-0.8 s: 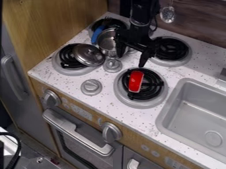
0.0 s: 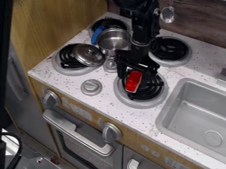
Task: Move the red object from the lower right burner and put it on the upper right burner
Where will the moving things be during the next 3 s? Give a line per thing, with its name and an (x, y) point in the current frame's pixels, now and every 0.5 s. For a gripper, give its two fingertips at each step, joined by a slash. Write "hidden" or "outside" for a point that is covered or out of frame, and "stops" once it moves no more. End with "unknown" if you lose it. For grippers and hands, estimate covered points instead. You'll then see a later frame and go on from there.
red and white toy sushi: (134, 82) (134, 81) (134, 81) (151, 62) (166, 52) (171, 48) (175, 46)
black robot gripper: (121, 78)/(143, 87) (123, 80)/(142, 88) (125, 82)/(141, 90) (142, 64)/(157, 71) (157, 53)/(172, 59) (162, 50)/(177, 56) (165, 49)/(180, 55)

